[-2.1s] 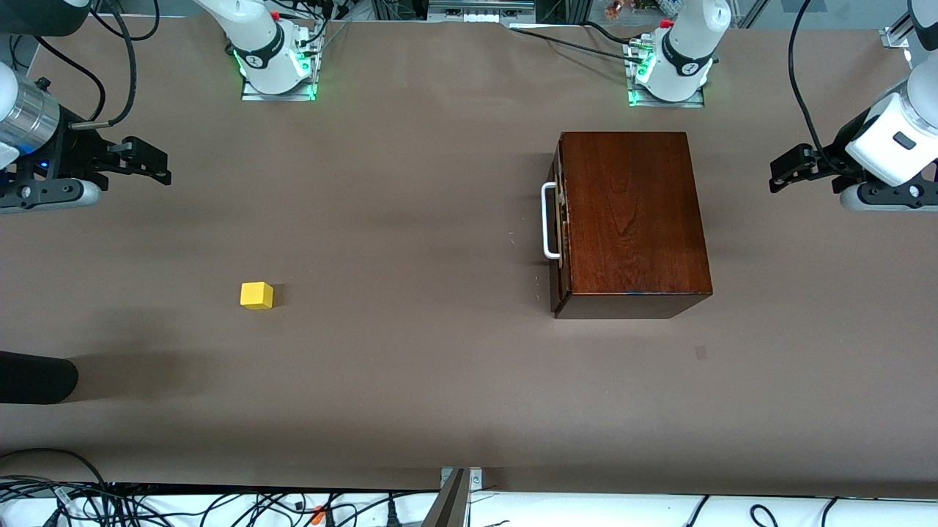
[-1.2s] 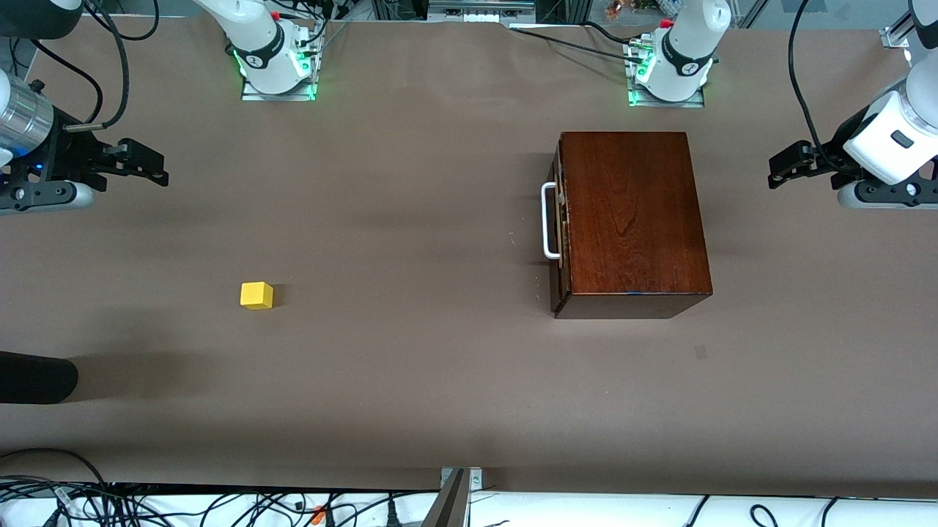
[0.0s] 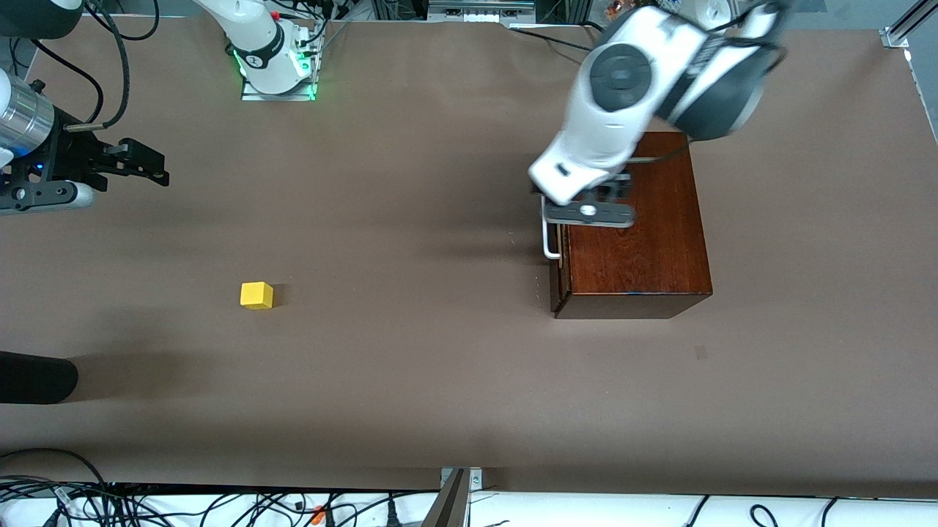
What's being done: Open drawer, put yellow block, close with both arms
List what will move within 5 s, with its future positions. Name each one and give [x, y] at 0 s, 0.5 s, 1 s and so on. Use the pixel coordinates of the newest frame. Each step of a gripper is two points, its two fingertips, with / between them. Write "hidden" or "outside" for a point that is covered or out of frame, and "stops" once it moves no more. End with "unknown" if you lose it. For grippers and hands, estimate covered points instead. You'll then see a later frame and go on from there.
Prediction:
wooden drawer with white handle: [619, 221] [619, 221] [619, 221] [619, 221] [619, 221] [618, 221] [611, 221] [597, 221] [590, 221] [584, 221] [577, 221]
robot's left gripper: [548, 196]/[598, 198] [496, 204]/[539, 204] [503, 218]/[545, 216] [510, 219]/[550, 215] [514, 217]/[554, 213] [509, 221]/[548, 217] [500, 224]/[539, 219] [484, 224]/[524, 218] [476, 223]/[516, 217] [474, 224]/[513, 218] [466, 222]/[506, 217]

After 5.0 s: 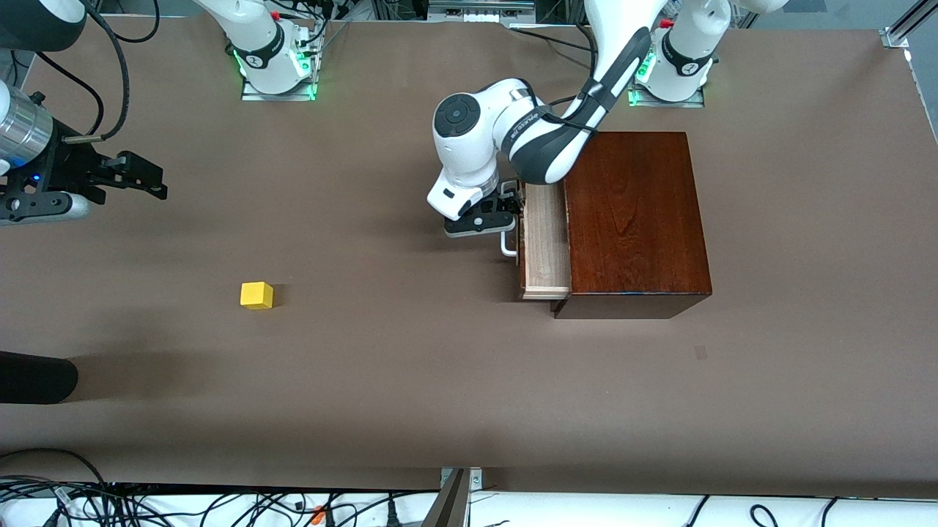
yellow block: [256, 296] [256, 296] [256, 296] [256, 296] [256, 296] [256, 296] [256, 296] [255, 296] [253, 299] [265, 303] [329, 276]
robot's left gripper: [466, 222]/[506, 217] [465, 217]/[506, 213] [493, 214]/[538, 210] [604, 218]/[660, 220] [726, 225]/[784, 231] [749, 180]/[809, 183] [773, 187]/[831, 188] [771, 179]/[829, 180] stops
robot's right gripper: [106, 198]/[162, 194] [103, 208]/[160, 204] [117, 225]/[171, 221] [155, 254]/[204, 251] [205, 287]/[247, 284] [222, 292]/[261, 289] [227, 292]/[264, 290] [232, 294]/[265, 292] [238, 297]/[260, 296] [247, 303]/[271, 298] [311, 278]/[337, 265]

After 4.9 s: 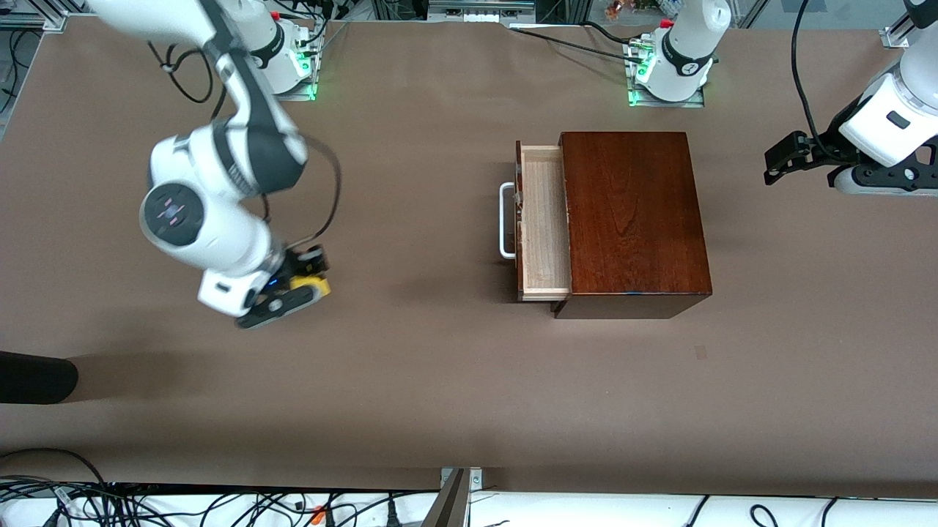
yellow block: [309, 284] [418, 235] [505, 175] [523, 171] [544, 185] [549, 195] [544, 200] stops
robot's left gripper: [768, 178]/[827, 179] [768, 177]/[827, 179] [768, 177]/[827, 179] [768, 177]/[827, 179] [768, 177]/[827, 179] [768, 177]/[827, 179] [768, 177]/[827, 179] [768, 177]/[827, 179] [769, 177]/[828, 179] [768, 176]/[827, 178] [726, 163]/[780, 174]
robot's right gripper: [295, 285]/[321, 274] [398, 242]/[421, 224] [498, 180]/[511, 160] [516, 178]/[521, 156] [542, 195]/[544, 173] [546, 205]/[547, 185] [542, 208]/[541, 187] [537, 212]/[535, 192] [535, 214]/[533, 191] [526, 206]/[526, 168] [425, 243]/[445, 198]

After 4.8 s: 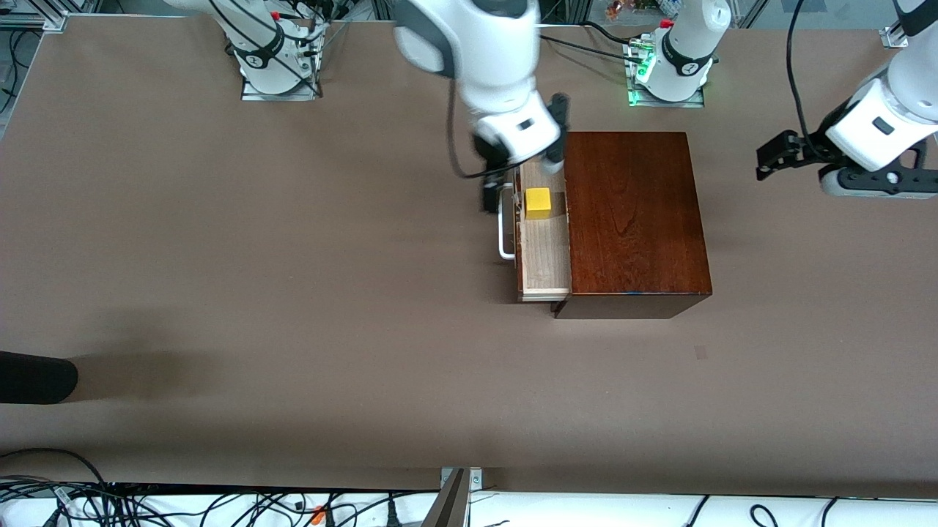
wooden drawer with white handle: [576, 221] [576, 221] [576, 221] [576, 221] [577, 221] [582, 221] [605, 221] [616, 221] stops
robot's left gripper: [760, 173]/[818, 175] [667, 157]/[714, 183] [544, 166]/[568, 208] [481, 201]/[485, 242] [485, 203]/[484, 243] [502, 202]/[501, 242] [530, 204]/[530, 243] [534, 204]/[535, 243] [538, 204]/[539, 244] [538, 205]/[539, 245] [530, 197]/[539, 240]
robot's right gripper: [494, 212]/[502, 170] [341, 264]/[375, 218] [194, 273]/[246, 238] [135, 216]/[190, 202] [116, 202]/[172, 194] [103, 198]/[160, 192] [90, 208]/[148, 204] stops

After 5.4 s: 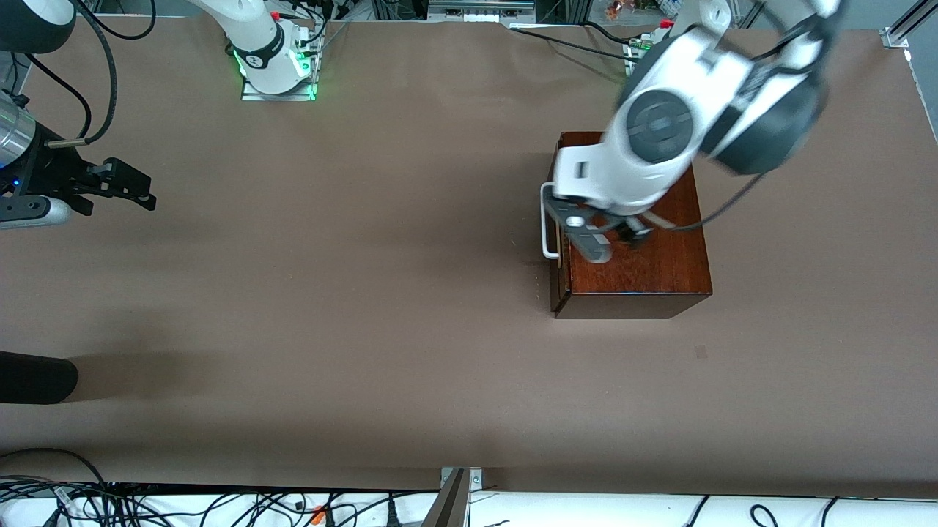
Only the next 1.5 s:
robot's left gripper: [588, 195]/[621, 234] [683, 199]/[736, 228] [772, 192]/[834, 197] [768, 184]/[828, 184]

